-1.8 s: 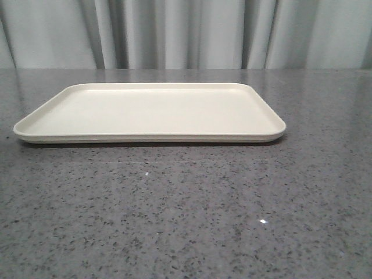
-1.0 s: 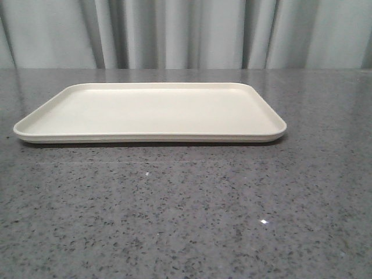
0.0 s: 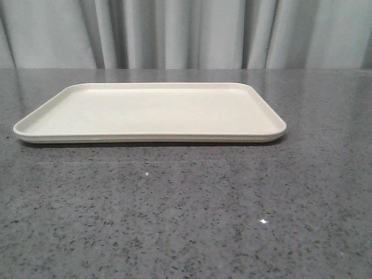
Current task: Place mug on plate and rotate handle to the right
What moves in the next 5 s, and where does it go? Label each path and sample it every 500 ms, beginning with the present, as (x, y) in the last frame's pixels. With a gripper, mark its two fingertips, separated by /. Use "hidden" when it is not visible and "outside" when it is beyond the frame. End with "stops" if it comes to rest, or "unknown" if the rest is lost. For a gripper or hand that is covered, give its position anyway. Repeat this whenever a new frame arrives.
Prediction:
white smiley mug with black handle: hidden hidden hidden hidden hidden hidden (129, 32) (140, 60) (150, 82) (149, 84) (149, 88)

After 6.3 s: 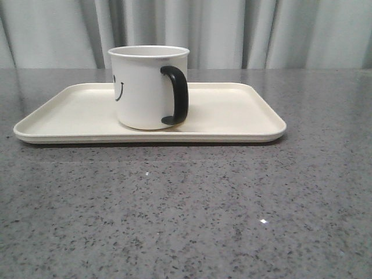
white smiley mug with black handle: (149, 88) (149, 88) (149, 88) (149, 88) (149, 88) (149, 88) (151, 87) (154, 55) (157, 2) (163, 33) (148, 59)
right gripper: outside outside outside outside outside (157, 52)/(192, 55) (164, 69)/(182, 71) outside outside (151, 9)/(157, 9) (140, 42)/(146, 42)

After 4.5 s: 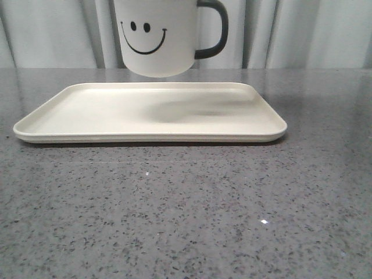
white smiley mug with black handle: (163, 33) (148, 59) (148, 66) (149, 73) (149, 80) (150, 86) (148, 89) stops
right gripper: (151, 9)/(157, 9) (140, 42)/(146, 42) (140, 49)/(146, 49) (140, 57)/(146, 57) (141, 63)/(147, 63) (142, 68)/(148, 68) (143, 71)/(148, 71) (138, 63)/(146, 63) (131, 51)/(144, 51) outside outside

